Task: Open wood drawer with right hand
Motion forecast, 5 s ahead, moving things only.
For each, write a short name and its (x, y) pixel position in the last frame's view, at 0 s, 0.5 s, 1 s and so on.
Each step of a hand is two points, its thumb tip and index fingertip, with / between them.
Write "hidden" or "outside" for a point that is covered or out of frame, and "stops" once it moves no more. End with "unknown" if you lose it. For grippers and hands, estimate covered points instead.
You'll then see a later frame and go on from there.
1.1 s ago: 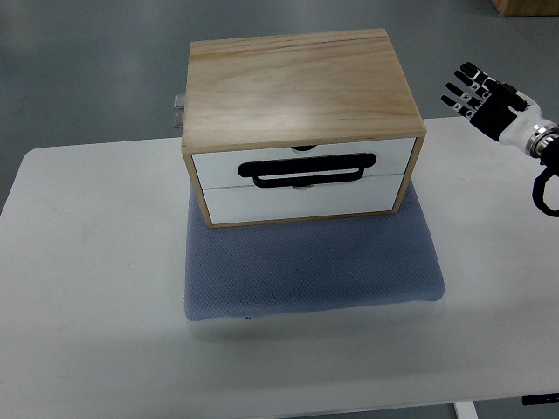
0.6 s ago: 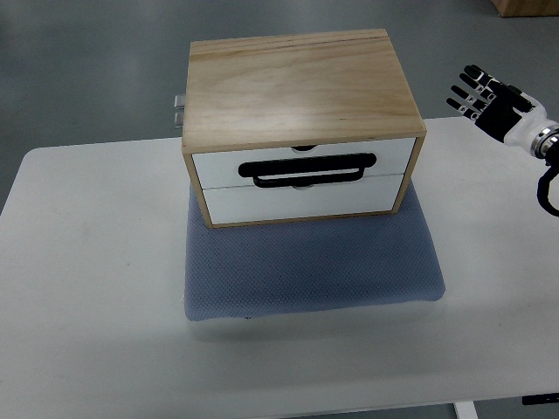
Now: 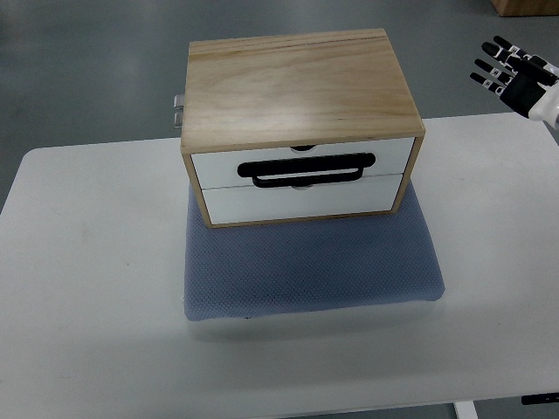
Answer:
white-front wooden drawer with black handle: (304, 161) (304, 161) (304, 161) (304, 161) (305, 161) (305, 161) (306, 161) (306, 171) (305, 182) (305, 196) (307, 196)
black and white robot hand: (509, 60)/(483, 46) (483, 45)/(485, 20) (442, 56)/(437, 9) (370, 158)/(319, 84) (354, 197)/(295, 123) (356, 212)/(303, 145) (359, 227)/(310, 166) (361, 249)/(307, 189) (363, 273)/(300, 212) (369, 300)/(295, 238) (378, 287)/(299, 223)

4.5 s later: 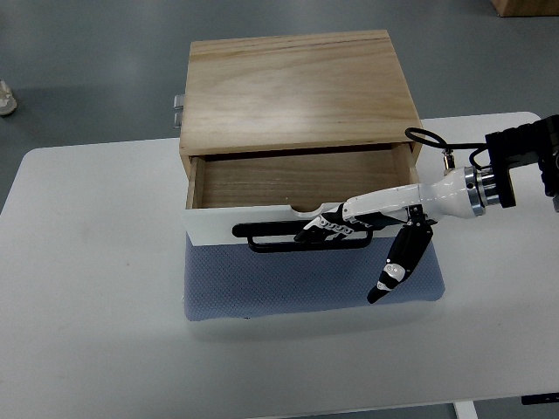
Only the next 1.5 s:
black and white robot hand: (369, 301)/(295, 238) (378, 287)/(299, 223) (385, 276)/(301, 210) outside

